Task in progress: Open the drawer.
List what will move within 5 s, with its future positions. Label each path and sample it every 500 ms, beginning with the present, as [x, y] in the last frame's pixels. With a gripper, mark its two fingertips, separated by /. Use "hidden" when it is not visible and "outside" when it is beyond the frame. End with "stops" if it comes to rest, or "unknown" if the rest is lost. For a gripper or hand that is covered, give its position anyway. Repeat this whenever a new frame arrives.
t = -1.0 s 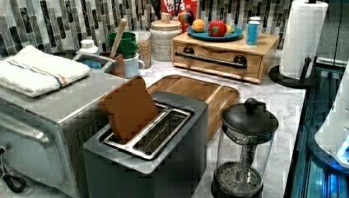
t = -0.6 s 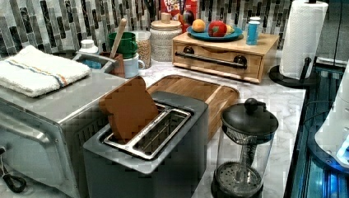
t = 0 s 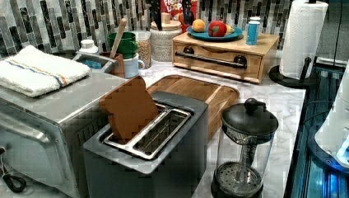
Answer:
wooden drawer with black handle: [223, 55] [223, 55] [223, 55] [223, 55] [223, 55] [223, 55] [223, 55] [223, 55] [223, 55] [221, 57] [215, 62]
black robot gripper: [160, 31]/[187, 24] [177, 39]/[197, 32] [190, 37]/[206, 30] [195, 34]/[211, 28] [190, 39]/[206, 32] [194, 56]/[207, 48] [203, 67]/[214, 59] [202, 72]/[214, 63] [201, 79]/[213, 70] [195, 80]/[210, 73] [184, 87]/[201, 79]

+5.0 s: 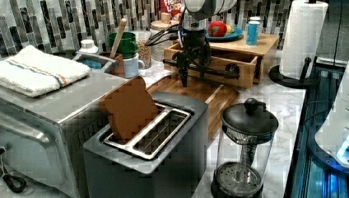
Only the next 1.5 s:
wooden drawer with black handle: [215, 62] [209, 67] [206, 70] [204, 71]
black robot gripper: [184, 87]/[201, 79] [174, 94]/[192, 87] [170, 97]/[189, 89] [167, 98]/[187, 91]

